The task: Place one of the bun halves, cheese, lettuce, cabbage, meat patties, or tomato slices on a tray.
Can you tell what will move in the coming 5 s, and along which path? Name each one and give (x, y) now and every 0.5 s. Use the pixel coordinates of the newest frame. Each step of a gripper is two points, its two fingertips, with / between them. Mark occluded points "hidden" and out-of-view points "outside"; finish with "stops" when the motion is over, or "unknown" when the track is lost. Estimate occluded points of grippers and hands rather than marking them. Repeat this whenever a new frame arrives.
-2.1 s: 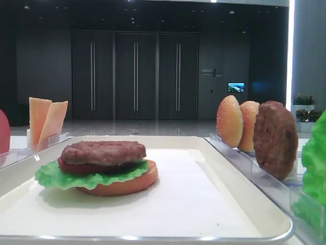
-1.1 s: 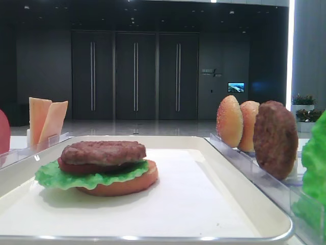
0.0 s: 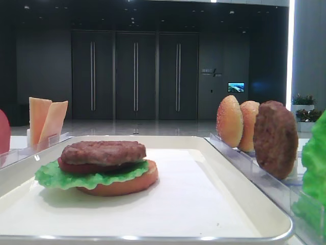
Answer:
orange cheese slice: (52, 127) (52, 127) (52, 127) (52, 127) (52, 127) (53, 121) (57, 90) (51, 68) (26, 75) (106, 56) (114, 84)
robot's left gripper: outside outside outside/(7, 87) (28, 81)/(67, 83) (46, 83)/(81, 82) (49, 121)/(82, 122) (62, 100)/(64, 100) (55, 67)/(57, 67) outside (114, 46)/(116, 44) (139, 80)/(141, 78)

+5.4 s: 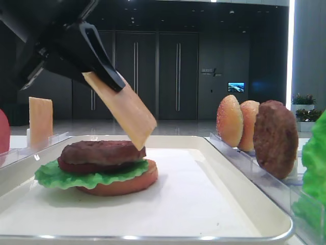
orange cheese slice: (120, 107) (117, 119) (112, 129) (104, 134) (103, 142) stops
robot's left gripper: (130, 103)/(132, 101) (121, 127)/(123, 125) (115, 131)/(120, 126) (89, 140)/(108, 122) (38, 151)/(76, 127) (7, 63)/(41, 57) outside outside outside outside outside

